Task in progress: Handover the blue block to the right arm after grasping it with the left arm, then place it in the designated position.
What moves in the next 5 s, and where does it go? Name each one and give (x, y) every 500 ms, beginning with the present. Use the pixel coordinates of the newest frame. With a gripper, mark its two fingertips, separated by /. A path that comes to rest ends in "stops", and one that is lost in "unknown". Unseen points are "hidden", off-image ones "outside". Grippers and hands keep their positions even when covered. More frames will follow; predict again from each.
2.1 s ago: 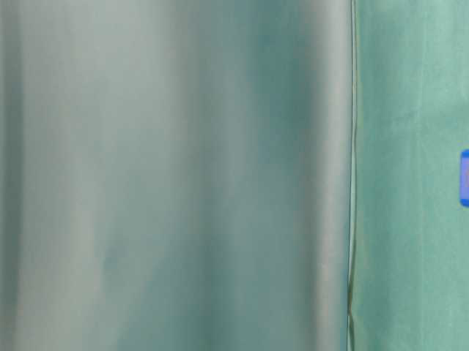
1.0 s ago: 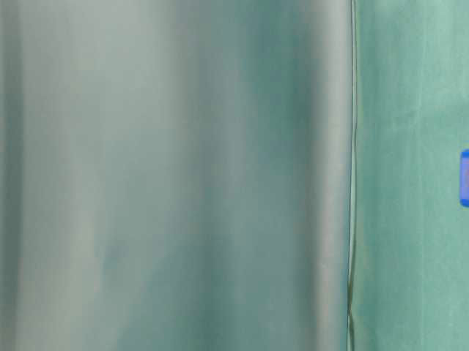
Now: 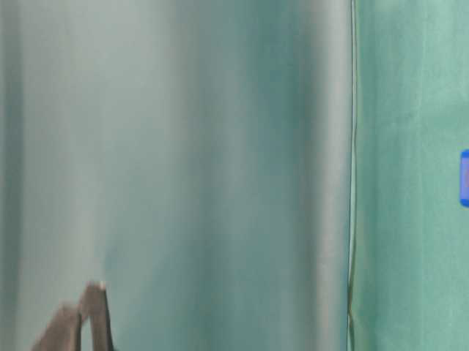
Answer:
left gripper: (70, 305)/(97, 284) (97, 197)/(118, 194) (152, 169)/(163, 168) (234, 173)/(230, 166) (263, 179)/(257, 168) (267, 179)/(261, 169) (266, 177)/(260, 166) (307, 175)/(300, 163) (412, 171)/(398, 167) (468, 184)/(461, 179) (468, 195)/(468, 187)

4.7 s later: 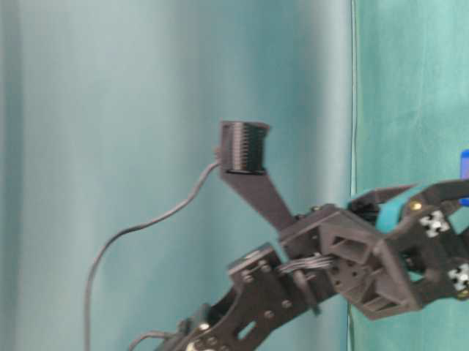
blue block: (465, 178) (466, 178) (467, 178) (389, 182) (264, 187) (138, 193) (114, 194) (112, 195) (109, 196) (98, 202) (62, 231)
left gripper: (468, 196)/(468, 186) (468, 195)/(468, 187) (468, 194)/(468, 188) (396, 194)/(398, 189) (278, 193)/(284, 190) (160, 193)/(169, 192) (137, 194)/(148, 193) (136, 195)/(147, 193) (132, 195)/(143, 194) (119, 200)/(133, 199) (75, 227)/(98, 219)

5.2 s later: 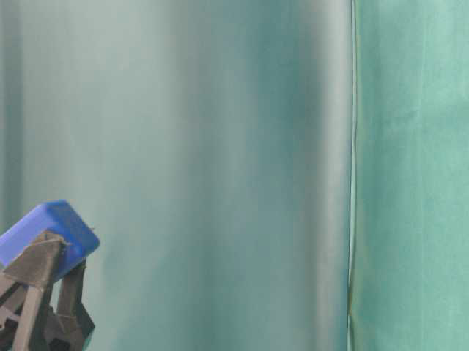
right gripper: outside outside outside outside outside outside outside outside outside (90, 18)/(0, 34) (84, 113)/(0, 128)

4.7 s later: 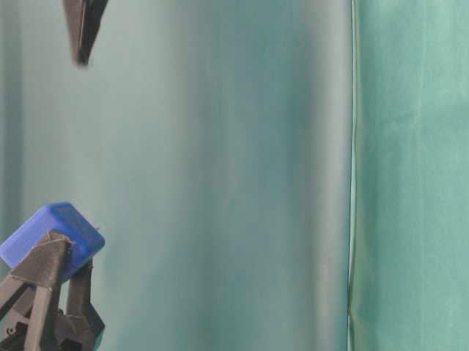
blue block: (51, 243) (51, 243) (50, 243) (46, 243) (46, 243) (45, 232) (38, 180) (40, 145) (52, 143) (63, 140) (62, 140)
left gripper: (64, 238)/(90, 228) (64, 238)/(90, 228) (64, 238)/(89, 229) (62, 240)/(87, 230) (66, 241)/(92, 231) (63, 255)/(95, 243) (41, 295)/(77, 274) (46, 300)/(80, 279) (51, 301)/(84, 280) stops
right gripper: (81, 64)/(0, 79) (86, 160)/(0, 175) (91, 242)/(0, 256) (93, 264)/(3, 276) (95, 263)/(8, 277) (94, 252)/(10, 267) (86, 195)/(8, 214) (80, 161)/(9, 180) (62, 162)/(27, 173) (51, 167)/(59, 164) (46, 169)/(73, 162)

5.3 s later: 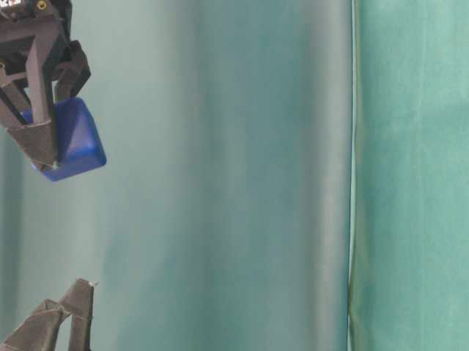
blue block: (64, 140) (68, 138) (74, 137) (119, 116) (143, 110) (201, 127) (314, 157) (367, 178) (419, 199) (462, 216) (462, 216)
right gripper: (48, 168)/(75, 161) (52, 167)/(78, 159) (59, 166)/(84, 157) (117, 147)/(130, 139) (143, 142)/(153, 133) (208, 160)/(210, 149) (329, 188)/(325, 178) (379, 207)/(376, 200) (428, 226)/(427, 221) (468, 242)/(468, 239) (468, 243)/(468, 239)

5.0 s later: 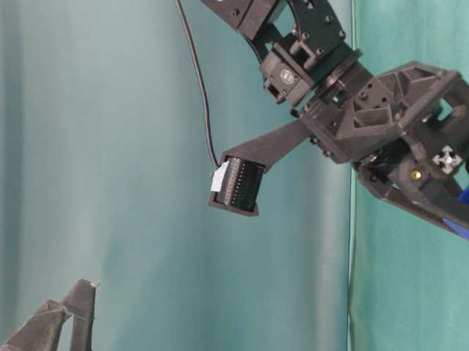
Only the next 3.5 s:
blue block: (462, 216) (464, 178) (465, 170) stops
right gripper: (468, 243)/(468, 239) (468, 242)/(468, 234) (468, 234)/(460, 231) (370, 217)/(366, 213) (247, 196)/(251, 189) (150, 163)/(157, 155) (118, 136)/(129, 134) (78, 88)/(88, 99)

